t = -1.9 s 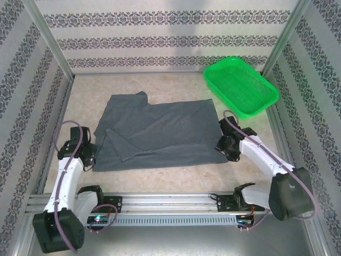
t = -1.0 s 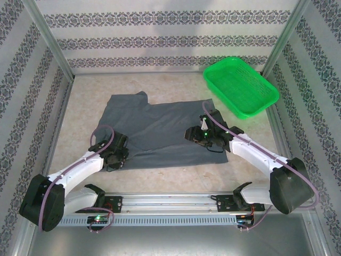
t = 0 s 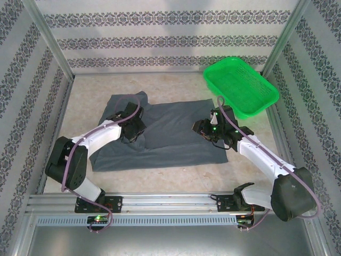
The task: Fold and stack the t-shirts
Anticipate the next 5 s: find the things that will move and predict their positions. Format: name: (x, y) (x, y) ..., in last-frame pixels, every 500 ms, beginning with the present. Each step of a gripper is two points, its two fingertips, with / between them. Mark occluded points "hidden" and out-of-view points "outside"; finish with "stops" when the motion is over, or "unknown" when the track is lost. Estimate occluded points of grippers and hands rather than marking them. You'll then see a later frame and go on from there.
dark gray t-shirt: (157, 134) (157, 134) (156, 134) (152, 136) (146, 139) (142, 140) stops
robot's left gripper: (140, 132)/(141, 131) (144, 133)/(145, 132) (122, 138)/(127, 134) (106, 149)/(108, 144) (93, 133)/(96, 125) (91, 110)/(94, 104) (92, 101)/(95, 94) (93, 100)/(98, 93) (98, 101)/(101, 98) (101, 106)/(102, 106) (98, 102)/(98, 102)
robot's right gripper: (194, 128)/(198, 132) (194, 129)/(199, 133) (203, 143)/(208, 147) (195, 153)/(201, 156) (191, 133)/(198, 137) (197, 103)/(204, 107) (194, 103)/(201, 106) (197, 106)/(198, 106) (197, 105)/(197, 106) (196, 105)/(197, 105) (197, 101)/(197, 101)

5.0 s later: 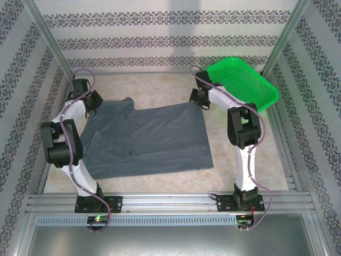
dark gray t-shirt: (142, 140) (143, 142) (144, 150) (145, 151) (147, 153) stops
robot's left gripper: (98, 102)/(98, 102) (87, 117)/(87, 117) (80, 138)/(80, 138) (77, 146)/(77, 146) (81, 161)/(81, 161) (83, 163)/(83, 163) (84, 162)/(84, 161) stops
robot's right gripper: (197, 101)/(197, 101) (201, 109)/(201, 109) (201, 124)/(202, 124) (205, 127)/(206, 128) (209, 137)/(214, 139) (206, 133)/(210, 136) (205, 137)/(210, 145) (207, 142)/(208, 144) (211, 143)/(211, 144) (214, 142)/(214, 143) (211, 142)/(215, 146)

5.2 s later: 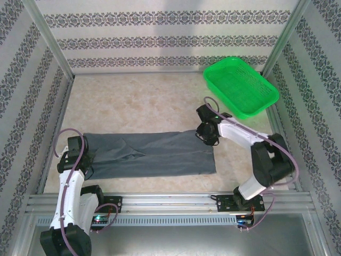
dark gray t-shirt: (148, 154) (152, 153) (163, 148) stops
robot's left gripper: (86, 161)/(86, 160) (92, 165)/(92, 164) (108, 156)/(108, 156) (99, 141)/(106, 134) (112, 143)/(118, 138) (117, 141)/(118, 141) (121, 146)/(121, 145) (126, 169)/(129, 167) (126, 154)/(134, 148) (132, 151)/(140, 147) (140, 161)/(146, 157)
robot's right gripper: (201, 137)/(204, 140) (207, 140)/(210, 143) (217, 136)/(220, 139) (209, 121)/(216, 126) (182, 119)/(190, 122) (183, 121)/(190, 123) (180, 121)/(187, 124) (180, 125)/(186, 128) (175, 131)/(182, 133) stops

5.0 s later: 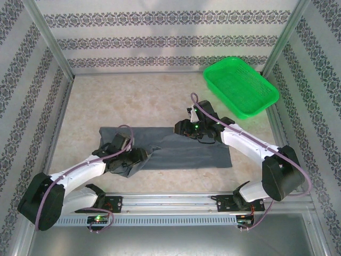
robot's left gripper: (140, 160)/(146, 157) (145, 162)/(149, 160) (125, 157)/(132, 154) (121, 160)/(128, 157) (123, 165)/(126, 164) (119, 177)/(122, 176) (104, 162)/(110, 157) (108, 163)/(112, 159) (109, 165)/(112, 162) (111, 161)/(111, 161) (110, 145)/(111, 145)
robot's right gripper: (175, 131)/(182, 133) (175, 132)/(182, 134) (176, 134)/(183, 136) (176, 136)/(183, 138) (176, 136)/(183, 138) (176, 136)/(182, 138) (167, 136)/(173, 137) (167, 137)/(173, 138) (167, 137)/(173, 139) (167, 137)/(172, 139) (168, 133)/(174, 136)

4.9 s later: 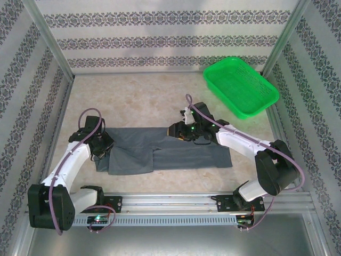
dark gray t-shirt: (162, 149) (163, 148) (163, 148) (163, 148) (165, 143) (165, 134) (166, 125) stops
robot's left gripper: (110, 147)/(111, 147) (109, 138)/(109, 137) (108, 133)/(109, 133) (99, 136)/(105, 129) (120, 147)/(124, 142) (136, 107)/(141, 101) (152, 75)/(157, 69) (148, 63)/(155, 58) (132, 90)/(139, 84) (133, 124)/(142, 119) (147, 170)/(157, 168)
robot's right gripper: (168, 134)/(174, 136) (169, 132)/(175, 134) (175, 133)/(180, 135) (213, 137)/(213, 137) (217, 146)/(218, 146) (199, 161)/(201, 161) (173, 156)/(177, 159) (204, 150)/(210, 155) (206, 148)/(212, 152) (204, 151)/(212, 154) (199, 164)/(204, 165)

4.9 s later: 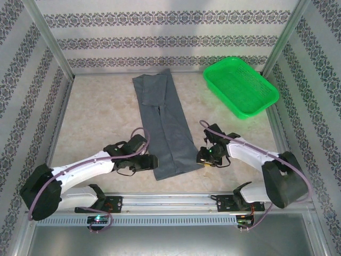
dark gray t-shirt: (166, 125) (165, 126) (164, 129) (162, 126) (161, 117) (160, 111) (160, 111) (160, 110) (160, 113) (160, 123) (161, 123)
robot's left gripper: (145, 167)/(156, 165) (149, 178)/(159, 175) (151, 177)/(151, 177) (144, 172)/(144, 172) (138, 138)/(138, 138) (140, 114)/(140, 114) (133, 122)/(139, 116) (136, 146)/(141, 139) (140, 136)/(140, 135) (138, 160)/(138, 160) (139, 137)/(139, 137)
robot's right gripper: (199, 162)/(204, 164) (197, 170)/(199, 170) (194, 173)/(194, 173) (187, 177)/(188, 177) (183, 141)/(184, 141) (178, 118)/(178, 118) (180, 116)/(189, 119) (177, 139)/(186, 143) (178, 136)/(178, 137) (180, 162)/(180, 162) (180, 136)/(180, 136)

